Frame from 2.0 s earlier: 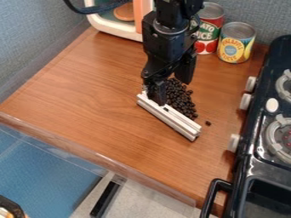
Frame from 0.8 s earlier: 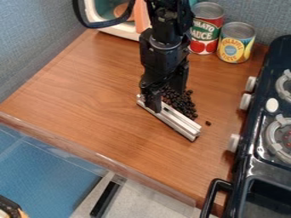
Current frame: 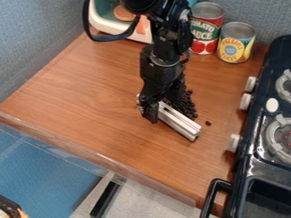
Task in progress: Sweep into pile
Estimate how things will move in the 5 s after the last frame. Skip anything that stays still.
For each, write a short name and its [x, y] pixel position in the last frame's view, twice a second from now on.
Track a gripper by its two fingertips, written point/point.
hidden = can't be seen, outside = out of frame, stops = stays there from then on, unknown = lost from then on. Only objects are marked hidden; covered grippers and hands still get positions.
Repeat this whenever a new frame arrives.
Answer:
silver aluminum bar: [169, 117] [171, 112] [184, 85] [203, 56] [208, 89] [198, 101] [201, 108] [204, 98] [207, 87] [207, 85] [205, 88]
black robot gripper: [152, 122]/[174, 103] [160, 119]/[171, 108] [173, 92]/[183, 81] [192, 62]/[203, 51] [200, 86]/[214, 81] [191, 101]/[206, 98] [192, 108]/[208, 106] [196, 98]/[210, 94] [199, 87]/[213, 82] [199, 86]/[213, 80] [197, 89]/[211, 84]

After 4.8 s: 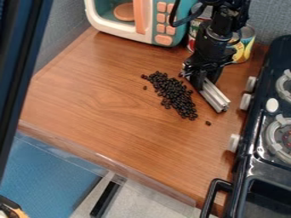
silver aluminum bar: [205, 88] [201, 89] [183, 93] [173, 98] [163, 101] [160, 99] [183, 81] [203, 78] [202, 86] [202, 93] [202, 99]
pile of black beans: [175, 95] [173, 95] [168, 98] [159, 102] [150, 105] [143, 106] stops
black robot gripper: [198, 89]/[211, 83] [193, 90]/[207, 85] [175, 95]/[189, 89] [165, 98]/[178, 93] [156, 101]/[169, 96] [152, 99]/[166, 93] [173, 82]/[186, 75] [192, 81]/[206, 73] [193, 89]/[206, 82] [194, 97]/[207, 89] [194, 102]/[207, 95]

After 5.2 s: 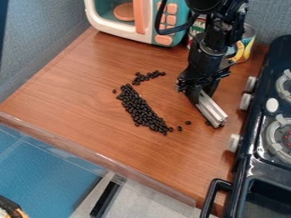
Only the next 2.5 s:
silver aluminum bar: [201, 102] [196, 105] [188, 108] [177, 112] [168, 114] [160, 117]
black robot gripper: [193, 104]/[207, 97] [188, 107]/[202, 101] [181, 110]/[194, 105] [170, 112]/[184, 108] [161, 115]/[175, 110] [151, 118]/[166, 113]

